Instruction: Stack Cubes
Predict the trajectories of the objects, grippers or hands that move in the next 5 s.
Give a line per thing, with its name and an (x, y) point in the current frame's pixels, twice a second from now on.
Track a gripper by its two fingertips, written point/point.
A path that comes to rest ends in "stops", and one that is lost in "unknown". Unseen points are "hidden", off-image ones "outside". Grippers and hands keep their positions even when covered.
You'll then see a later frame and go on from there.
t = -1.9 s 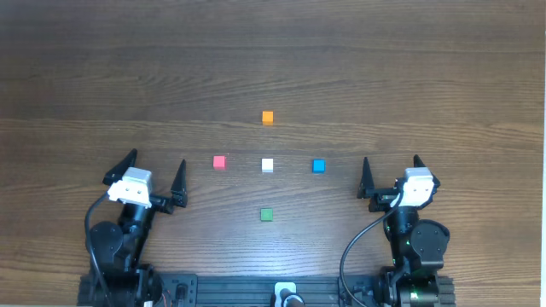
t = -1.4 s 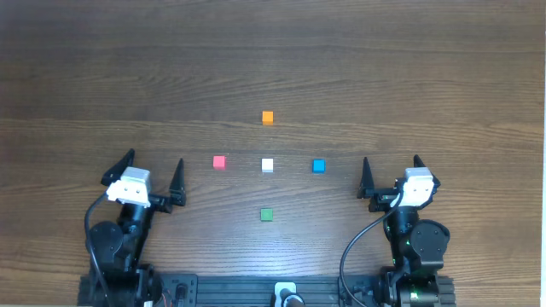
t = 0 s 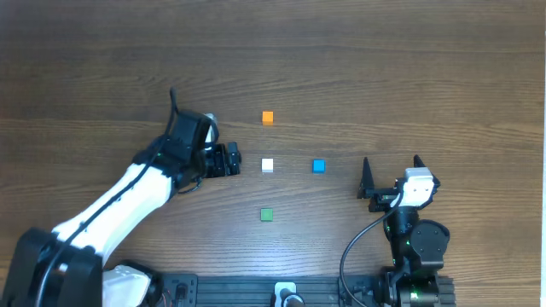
robot's left gripper: (206, 162)/(239, 158) (200, 165)/(231, 158) (205, 156)/(237, 156) (208, 161)/(234, 163) (212, 162)/(230, 163) (214, 162)/(228, 163) (218, 162)/(225, 162) (223, 161)/(231, 160) (253, 153)/(262, 152) (259, 158)/(267, 157) (263, 160)/(271, 159)

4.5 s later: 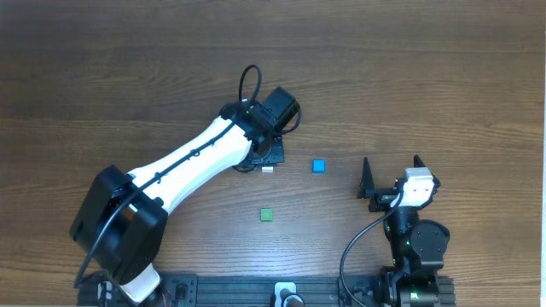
robot's left gripper: (259, 158)/(267, 157) (263, 160)/(271, 159) (264, 161)/(272, 161) (264, 162)/(272, 162) (264, 163)/(272, 162) (264, 163)/(272, 162) (263, 164)/(275, 164) (257, 163)/(279, 161) (262, 103)/(284, 99) (259, 114)/(277, 112) (261, 117)/(278, 115)

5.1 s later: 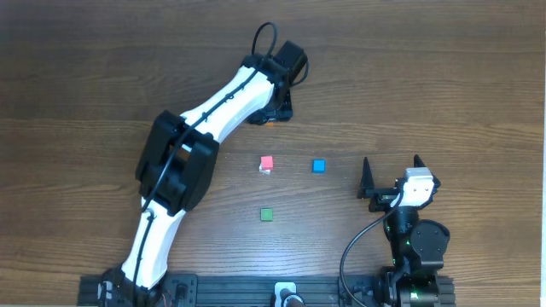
robot's left gripper: (261, 118)/(277, 117) (264, 119)/(272, 118) (263, 119)/(270, 119) (278, 129)/(287, 128) (268, 156)/(276, 156) (265, 161)/(273, 160) stops

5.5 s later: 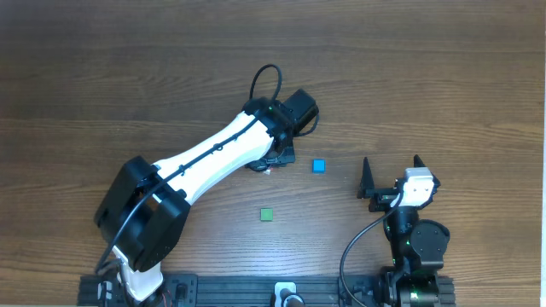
robot's left gripper: (264, 160)/(272, 159) (259, 161)/(277, 158) (240, 136)/(276, 124) (148, 77)/(184, 55) (73, 105)/(111, 84) (91, 148)/(130, 140) (120, 144)/(160, 148) (136, 151)/(179, 158) stops

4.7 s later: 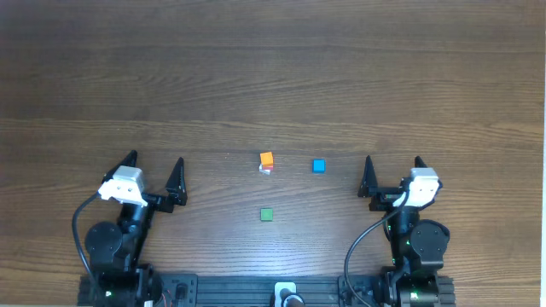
robot's right gripper: (370, 158)/(414, 158) (366, 169)/(407, 172) (357, 156)/(398, 166) (288, 163)/(329, 165) (253, 196)/(295, 193) (248, 211)/(290, 209) (246, 218)/(287, 218) (250, 220)/(288, 220) (251, 220)/(285, 220) (256, 219)/(281, 219) (256, 217)/(277, 218)

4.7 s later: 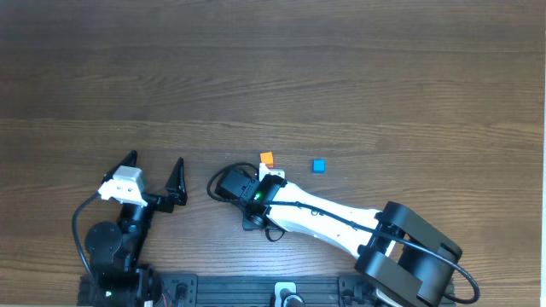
robot's right gripper: (256, 218)/(279, 219) (258, 217)/(276, 217) (262, 217)/(271, 217) (267, 217)/(267, 217) (273, 215)/(276, 215) (274, 170)/(279, 170) (270, 167)/(275, 166) (268, 162)/(273, 162) (269, 159)/(274, 159) (267, 159)/(271, 159) (265, 159)/(269, 158)

